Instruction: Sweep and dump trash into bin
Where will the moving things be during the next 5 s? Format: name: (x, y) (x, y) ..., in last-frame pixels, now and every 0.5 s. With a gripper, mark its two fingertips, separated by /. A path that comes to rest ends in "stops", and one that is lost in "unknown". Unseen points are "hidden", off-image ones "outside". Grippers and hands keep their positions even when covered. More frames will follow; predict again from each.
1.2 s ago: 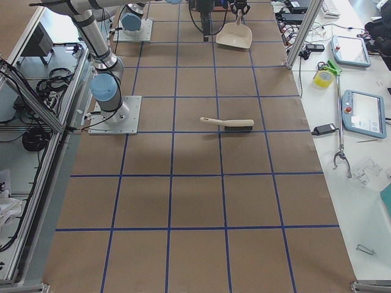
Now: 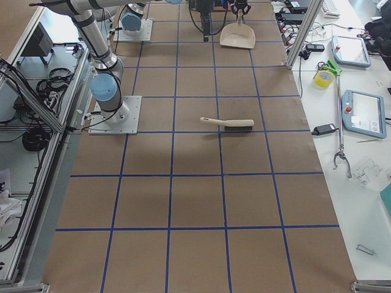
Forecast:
robot's left gripper: (238, 21)/(242, 22) (236, 22)/(241, 22) (236, 21)/(240, 21) (236, 20)/(240, 21) (235, 21)/(239, 21) (234, 21)/(238, 21) (234, 20)/(238, 20) (232, 19)/(240, 20) (229, 14)/(242, 15) (231, 7)/(242, 9) outside/(236, 1)

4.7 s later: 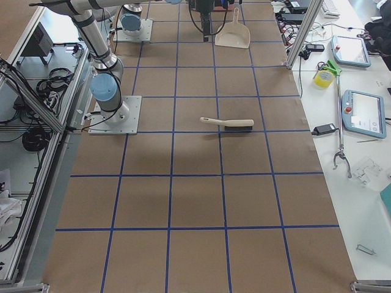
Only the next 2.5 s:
robot's left gripper: (230, 4)/(240, 6) outside outside outside outside outside

